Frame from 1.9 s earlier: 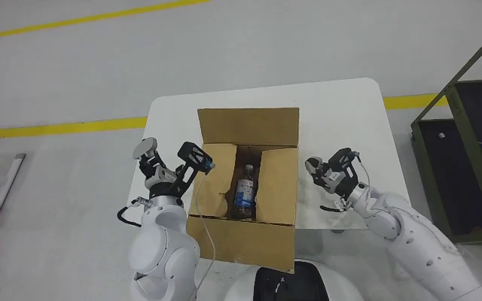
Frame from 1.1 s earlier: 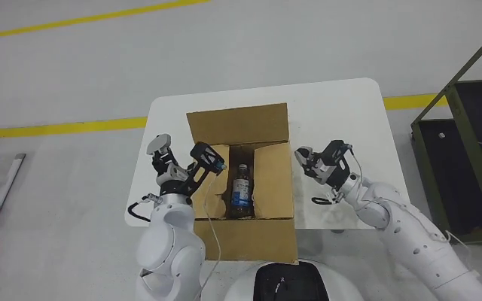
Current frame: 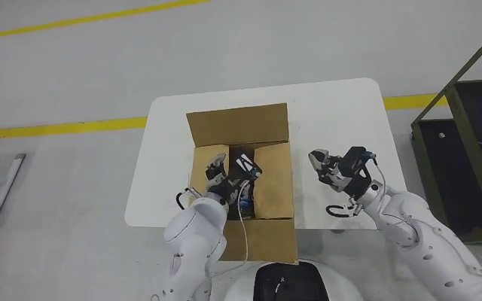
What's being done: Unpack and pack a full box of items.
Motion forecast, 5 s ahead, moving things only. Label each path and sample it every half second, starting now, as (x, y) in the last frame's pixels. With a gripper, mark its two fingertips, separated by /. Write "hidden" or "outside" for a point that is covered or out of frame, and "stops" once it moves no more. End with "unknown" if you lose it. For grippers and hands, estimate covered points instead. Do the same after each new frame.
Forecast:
robot's left gripper: (216, 153)/(249, 188) (205, 168)/(243, 193) (193, 169)/(232, 192) (167, 161)/(212, 182) (127, 159)/(177, 177) (119, 163)/(167, 179) (113, 160)/(164, 174) (131, 136)/(189, 156) (239, 155)/(281, 186) (246, 161)/(286, 191) (241, 171)/(274, 171)
robot's right gripper: (308, 154)/(308, 153) (286, 161)/(287, 161) (275, 169)/(275, 169) (277, 165)/(277, 165) (277, 162)/(278, 162) (278, 163)/(278, 163) (279, 156)/(279, 156) (303, 141)/(303, 141) (331, 144)/(332, 144) (327, 157)/(327, 157) (317, 163)/(317, 162)

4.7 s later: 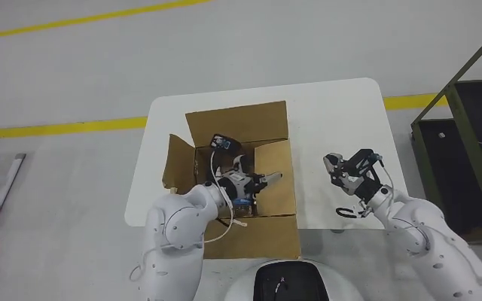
brown cardboard box: (241, 180) (243, 181) (245, 181) (247, 181) (249, 180) (249, 180) (249, 180) (249, 180) (249, 180) (253, 179) (260, 178)
clear bottle with blue label: (242, 191) (244, 191) (245, 192) (247, 192) (249, 191) (249, 191) (249, 191) (249, 191) (249, 191) (251, 191) (256, 190)
round metal flange: (260, 197) hidden hidden hidden (263, 197) hidden hidden hidden hidden hidden (271, 196)
robot's left gripper: (244, 161)/(283, 177) (244, 178)/(274, 173) (254, 184)/(281, 178) (261, 179)/(287, 177) (283, 165)/(308, 181) (304, 166)/(335, 185) (306, 177)/(339, 198) (309, 186)/(343, 211) (307, 183)/(340, 208) (298, 170)/(332, 193) (240, 163)/(275, 175)
robot's right gripper: (323, 158)/(324, 157) (313, 167)/(313, 167) (303, 174)/(303, 174) (298, 174)/(298, 174) (321, 158)/(351, 142) (347, 146)/(375, 135) (365, 130)/(383, 130) (336, 139)/(349, 137) (328, 145)/(336, 144) (335, 144)/(335, 144) (343, 140)/(343, 140)

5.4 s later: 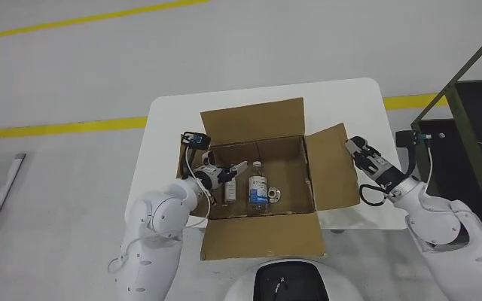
robot's left gripper: (211, 158)/(249, 165) (194, 160)/(232, 165) (231, 151)/(271, 164) (247, 157)/(286, 171) (250, 157)/(291, 173) (242, 177)/(282, 193) (242, 178)/(282, 193) (240, 181)/(279, 194) (237, 181)/(276, 191) (235, 182)/(274, 191) (244, 184)/(265, 189)
robot's right gripper: (345, 141)/(345, 141) (346, 142)/(346, 142) (339, 142)/(357, 139) (342, 144)/(373, 130) (351, 136)/(385, 119) (364, 127)/(365, 127) (358, 130)/(358, 129) (356, 132)/(357, 132) (356, 133)/(356, 132) (354, 135)/(356, 134) (347, 141)/(359, 134)

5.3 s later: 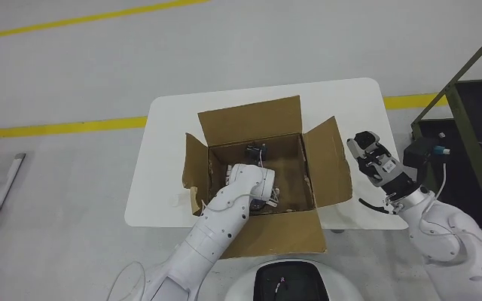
brown cardboard box: (261, 175) (261, 175) (260, 175) (260, 174) (259, 173) (259, 173) (262, 167) (266, 162) (270, 157) stops
clear bottle with blue label: (257, 187) (256, 187) (256, 187) (256, 184) (254, 181) (250, 176) (240, 167) (216, 158) (189, 149) (155, 155) (155, 164)
small white spray bottle: (230, 184) (230, 184) (230, 183) (229, 183) hidden hidden hidden hidden (236, 165) stops
round metal flange: (272, 193) (272, 192) (272, 191) (271, 189) (271, 187) (271, 187) (273, 181) (276, 177) (279, 173) stops
robot's left gripper: (237, 181)/(272, 189) (233, 179)/(272, 187) (238, 181)/(267, 187) (244, 179)/(265, 183) (245, 172)/(266, 176) (241, 169)/(263, 172) (227, 163)/(251, 165) (211, 154)/(235, 153) (175, 146)/(201, 142) (136, 156)/(162, 147) (134, 172)/(158, 164)
robot's right gripper: (345, 142)/(358, 134) (344, 143)/(356, 135) (346, 142)/(358, 135) (345, 140)/(357, 133) (344, 139)/(354, 132) (333, 150)/(346, 147) (334, 146)/(334, 146) (345, 139)/(345, 139) (349, 136)/(359, 137) (350, 140)/(363, 140) (352, 141)/(364, 141)

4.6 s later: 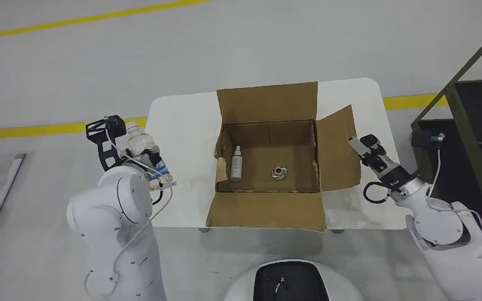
clear bottle with blue label: (148, 157) (157, 166) (165, 175) (171, 181) (174, 185) (177, 188) stops
robot's left gripper: (132, 157)/(158, 148) (141, 176)/(165, 169) (150, 179)/(173, 173) (153, 175)/(175, 176) (163, 180)/(183, 183) (164, 182)/(187, 186) (152, 174)/(192, 180) (118, 145)/(173, 143) (163, 110)/(208, 118) (238, 140)/(239, 140) (219, 139)/(220, 139)
robot's right gripper: (349, 140)/(362, 140) (352, 141)/(365, 141) (354, 142)/(367, 140) (357, 145)/(369, 145) (363, 144)/(374, 143) (361, 145)/(372, 144) (362, 142)/(374, 140) (355, 138)/(371, 122) (321, 133)/(330, 125) (326, 133)/(326, 133) (330, 134)/(330, 133)

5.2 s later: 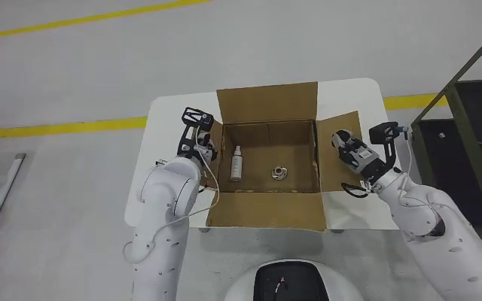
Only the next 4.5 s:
robot's left gripper: (209, 140)/(210, 140) (201, 145)/(201, 145) (189, 132)/(220, 140) (212, 131)/(259, 154) (224, 132)/(270, 157) (248, 154)/(288, 171) (248, 155)/(288, 172) (241, 158)/(280, 166) (236, 155)/(274, 163) (232, 154)/(271, 162)
robot's right gripper: (332, 135)/(332, 135) (332, 138)/(332, 138) (329, 134)/(338, 130) (364, 124)/(383, 116) (397, 125)/(405, 122) (384, 129)/(394, 126) (372, 134)/(388, 129) (371, 134)/(387, 128) (364, 140)/(383, 137) (343, 145)/(354, 143)

